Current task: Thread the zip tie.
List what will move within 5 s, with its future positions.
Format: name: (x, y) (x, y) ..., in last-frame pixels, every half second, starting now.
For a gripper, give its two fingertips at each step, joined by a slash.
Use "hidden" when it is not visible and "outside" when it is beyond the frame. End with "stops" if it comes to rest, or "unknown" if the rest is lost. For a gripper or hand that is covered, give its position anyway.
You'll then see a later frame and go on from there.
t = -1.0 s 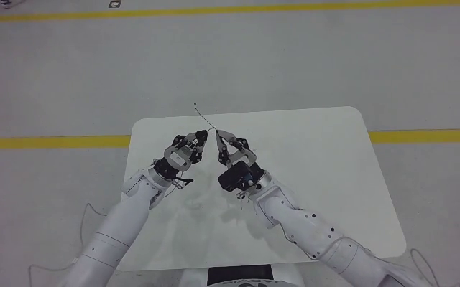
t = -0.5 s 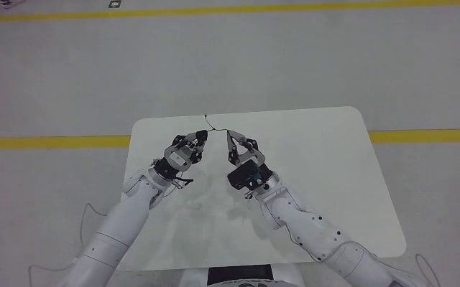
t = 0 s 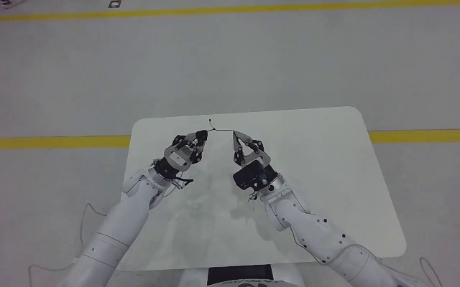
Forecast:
thin black thread: (218, 130) (221, 130) (224, 130) (226, 131) (229, 131) (226, 139) (226, 139) (226, 139) (219, 145) (220, 150) (217, 159)
thin needle: (210, 131) (210, 130) (210, 130) (210, 131) (210, 131) (209, 130) (209, 130) (209, 130) (204, 134) (205, 139) (202, 147)
robot's left gripper: (207, 134)/(207, 134) (207, 134)/(207, 134) (207, 134)/(207, 134) (207, 134)/(207, 134) (207, 134)/(207, 134) (207, 134)/(207, 134) (207, 134)/(207, 134) (207, 134)/(207, 134) (202, 138)/(202, 138) (202, 144)/(202, 144) (198, 150)/(198, 149)
robot's right gripper: (233, 132)/(233, 132) (236, 132)/(236, 131) (239, 132)/(240, 131) (241, 133)/(241, 132) (244, 132)/(245, 132) (249, 132)/(249, 131) (244, 140)/(252, 134) (231, 163)/(268, 135) (242, 159)/(278, 132) (251, 154)/(288, 132) (265, 144)/(305, 127)

